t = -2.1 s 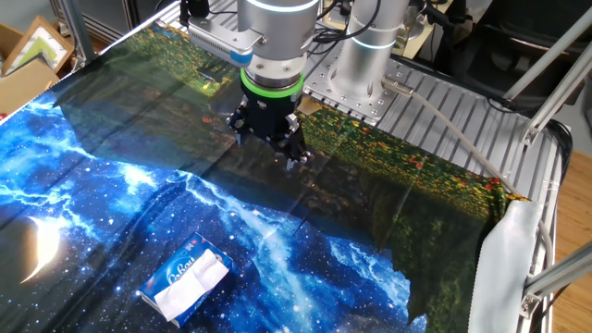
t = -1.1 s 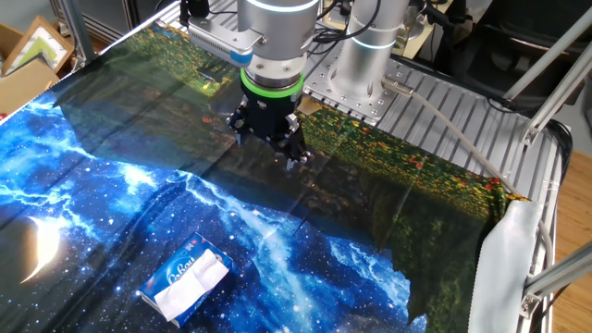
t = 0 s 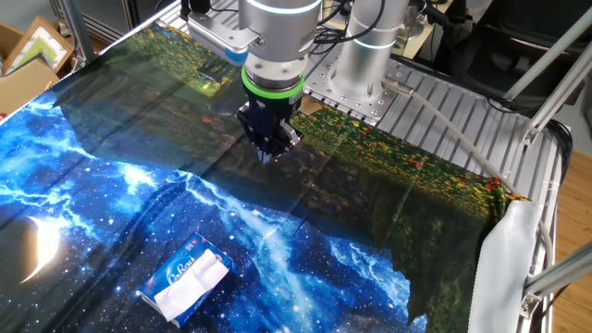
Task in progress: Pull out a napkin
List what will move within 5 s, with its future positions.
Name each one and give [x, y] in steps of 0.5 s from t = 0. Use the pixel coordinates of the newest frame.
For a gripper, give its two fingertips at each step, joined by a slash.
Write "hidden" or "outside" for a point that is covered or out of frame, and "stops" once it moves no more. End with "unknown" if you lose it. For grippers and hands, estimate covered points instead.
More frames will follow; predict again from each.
black two-finger gripper: [261, 160]/[265, 163] [261, 160]/[265, 163] [261, 160]/[265, 163] [256, 157]/[269, 166] [255, 157]/[271, 167] [257, 159]/[268, 165] [260, 160]/[266, 163] [257, 158]/[267, 165] [250, 153]/[275, 169] [244, 147]/[281, 171] [244, 147]/[281, 171]

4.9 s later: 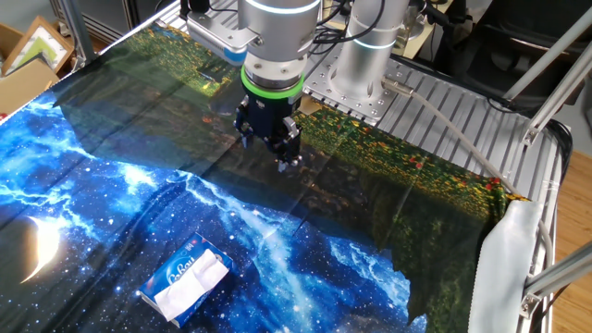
black two-finger gripper: [244, 147]/[281, 171] [244, 147]/[281, 171] [261, 162]/[265, 164] [254, 171]/[259, 173] [249, 178]/[254, 180] [252, 178]/[256, 179] [252, 178]/[256, 179] [265, 166]/[269, 168] [246, 177]/[251, 179] [210, 209]/[215, 212] [210, 209]/[215, 212]

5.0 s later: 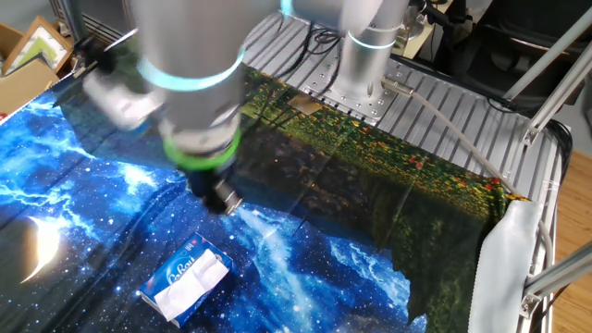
black two-finger gripper: [210, 209]/[215, 212] [210, 209]/[215, 212] [207, 249]/[212, 252] stops

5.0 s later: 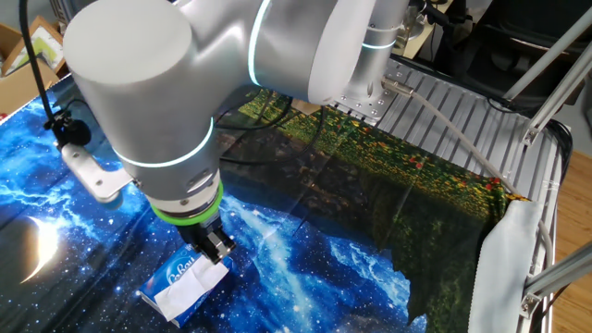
black two-finger gripper: [207, 253]/[212, 255] [207, 254]/[212, 257] [207, 256]/[212, 259] [201, 262]/[205, 265] [200, 275]/[204, 277] [196, 285]/[201, 288] [196, 282]/[206, 289] [191, 285]/[205, 296] [190, 284]/[207, 299] stops

